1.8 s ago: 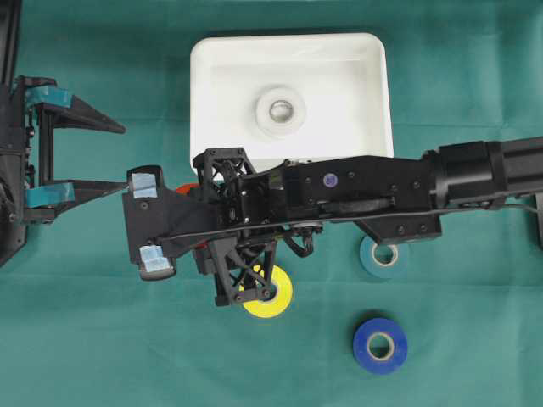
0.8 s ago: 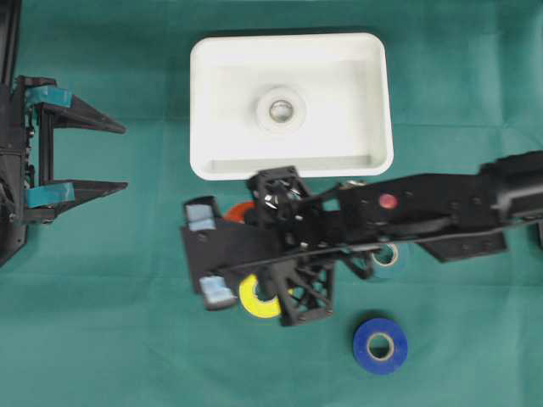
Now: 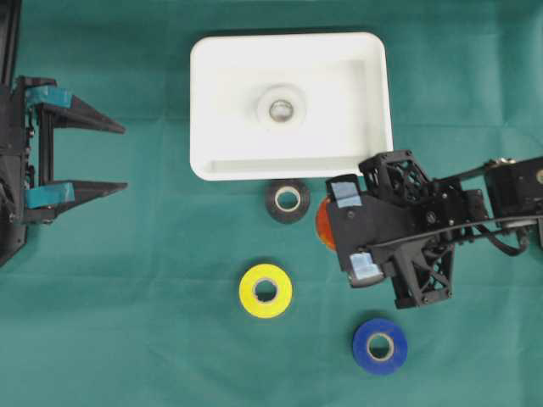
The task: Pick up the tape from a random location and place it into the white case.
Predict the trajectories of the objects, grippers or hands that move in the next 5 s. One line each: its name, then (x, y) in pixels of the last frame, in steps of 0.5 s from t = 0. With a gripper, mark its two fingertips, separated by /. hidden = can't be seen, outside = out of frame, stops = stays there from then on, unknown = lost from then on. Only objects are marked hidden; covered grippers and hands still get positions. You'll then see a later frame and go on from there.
red tape roll: (348, 224) (345, 173) (344, 117) (351, 75) (353, 66) (353, 66) (353, 66) (342, 97) (339, 114) stops
robot's right gripper: (350, 259)/(346, 233) (346, 239)/(343, 214) (333, 147)/(337, 123) (339, 94)/(346, 72) (339, 94)/(346, 72) (339, 94)/(346, 72) (338, 93)/(346, 72) (325, 123)/(332, 104) (324, 136)/(330, 119) (324, 136)/(331, 119) (321, 140)/(338, 94)

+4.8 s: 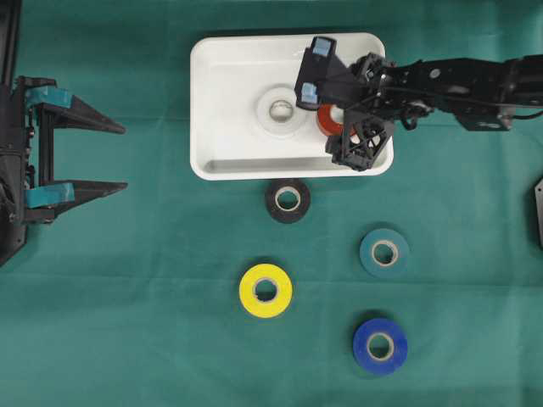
robot's left gripper: (124, 127)/(125, 192) (124, 127)/(125, 192) (124, 127)/(125, 192) (124, 127)/(125, 192) (124, 127)/(125, 192) (123, 127)/(124, 193) (122, 129)/(123, 194) (122, 131)/(123, 195) (122, 131)/(123, 195) (127, 189)/(110, 256) (133, 206)/(114, 271)
robot's right gripper: (319, 148)/(336, 102) (329, 111)/(348, 59) (338, 103)/(358, 49) (324, 187)/(331, 127) (342, 204)/(346, 141) (419, 196)/(420, 129) (441, 212)/(439, 151) (440, 220)/(438, 162) stops

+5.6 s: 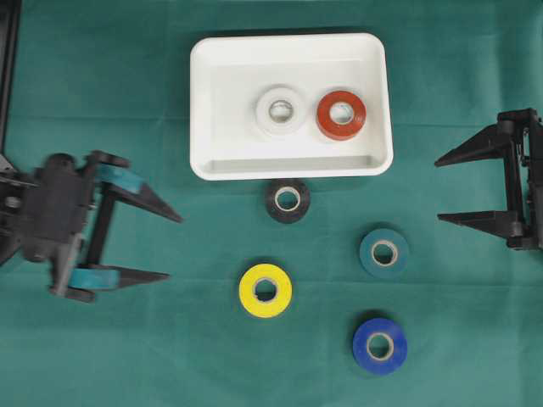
robot's left gripper: (181, 214)/(163, 281) (273, 234)/(257, 302) (368, 264)/(352, 336) (418, 281)/(405, 355) (423, 285)/(418, 358) (423, 289)/(418, 362) (422, 295)/(416, 368) (420, 295)/(414, 367) (414, 293)/(409, 362) (399, 291)/(395, 351) (390, 292)/(386, 349)

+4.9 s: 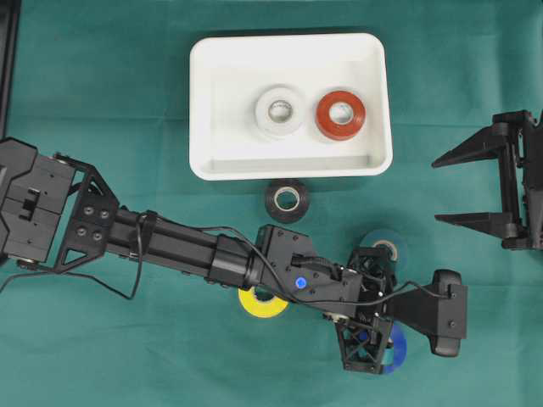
blue tape roll: (380, 346) (380, 345) (378, 343) (378, 342) (381, 341) (396, 341) (401, 338) (398, 337) (398, 337) (395, 337) (367, 337)
robot's left gripper: (391, 293)/(387, 350) (388, 293)/(384, 349) (387, 319)/(386, 332) (386, 318)/(385, 331) (395, 315)/(394, 330) (404, 307)/(402, 324) (411, 303)/(409, 321) (407, 302)/(405, 320) (407, 301)/(405, 320) (406, 301)/(404, 320) (379, 300)/(376, 318)

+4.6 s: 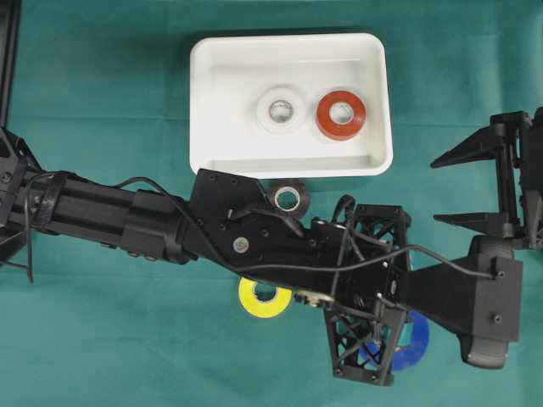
blue tape roll: (394, 337) (359, 337) (270, 314) (207, 295) (199, 291) (212, 250) (220, 195) (220, 146) (220, 98) (219, 86) (217, 99)
robot's left gripper: (404, 301)/(402, 319) (366, 299)/(364, 317) (284, 279)/(282, 297) (209, 259)/(207, 275) (204, 255)/(203, 272) (209, 239)/(209, 255) (226, 118)/(231, 132) (214, 51)/(221, 63) (212, 53)/(219, 65) (209, 58)/(216, 70) (202, 78)/(209, 88)

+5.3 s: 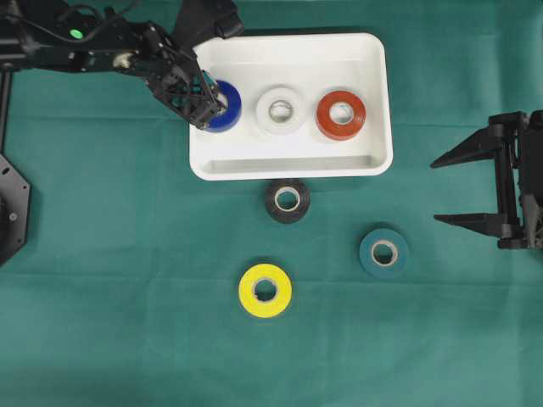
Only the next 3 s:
blue tape roll: (216, 106) (222, 107) (226, 115) (232, 120) stops
robot's left gripper: (206, 86)/(213, 95) (209, 88)/(216, 97) (207, 81)/(228, 111) (205, 77)/(231, 113) (203, 42)/(232, 83) (205, 50)/(231, 95) (236, 139)/(246, 195)

